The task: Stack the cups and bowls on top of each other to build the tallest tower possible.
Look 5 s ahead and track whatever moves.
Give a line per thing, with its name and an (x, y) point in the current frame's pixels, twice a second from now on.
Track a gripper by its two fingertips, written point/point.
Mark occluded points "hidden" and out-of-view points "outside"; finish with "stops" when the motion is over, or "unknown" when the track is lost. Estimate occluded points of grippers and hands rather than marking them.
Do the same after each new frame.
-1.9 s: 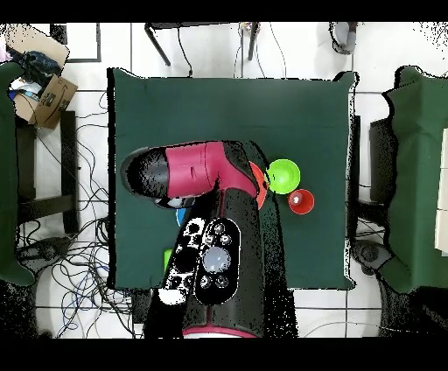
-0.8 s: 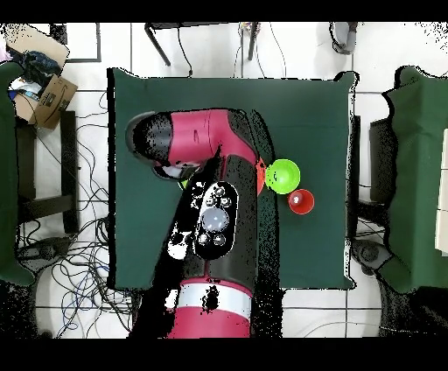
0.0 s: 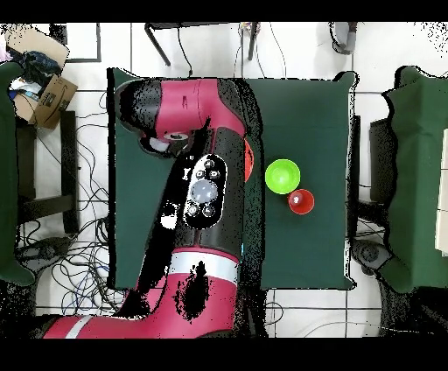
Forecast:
large red bowl: (220, 160) (216, 159) (216, 160) (217, 160) (215, 160) (211, 161) (209, 166) (213, 172) (214, 175) stops
gripper: (200, 149)/(200, 149) (195, 144)/(195, 144) (197, 143)/(197, 143) (198, 145)/(198, 145) (196, 145)/(196, 145) (190, 144)/(190, 144) (189, 150)/(189, 150) (194, 158)/(194, 158) (196, 160)/(196, 160) stops

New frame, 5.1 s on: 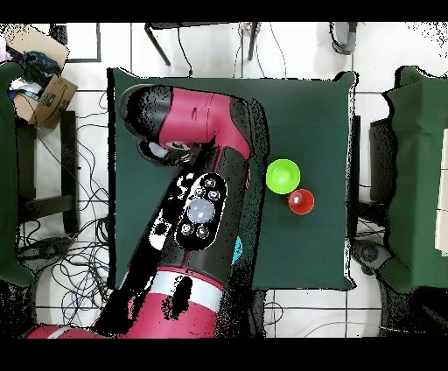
gripper: (197, 160)/(197, 160) (199, 161)/(199, 161) (200, 165)/(200, 165) (201, 165)/(201, 165) (203, 162)/(203, 162) (204, 161)/(204, 161) (205, 164)/(205, 164) (204, 162)/(204, 162) (198, 154)/(207, 160) stops

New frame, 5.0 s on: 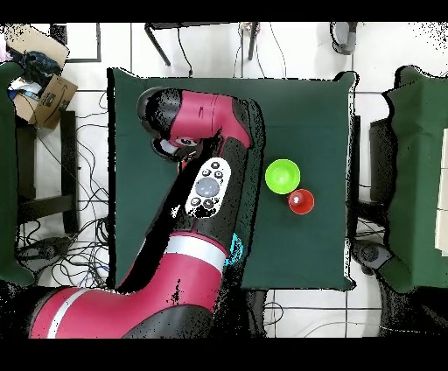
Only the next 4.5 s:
gripper: (198, 154)/(208, 163) (198, 154)/(208, 163) (196, 151)/(207, 160) (194, 147)/(206, 156) (193, 142)/(205, 152) (193, 141)/(205, 152) (205, 133)/(217, 144) (250, 100)/(263, 113) (273, 71)/(287, 84) (251, 55)/(266, 68)

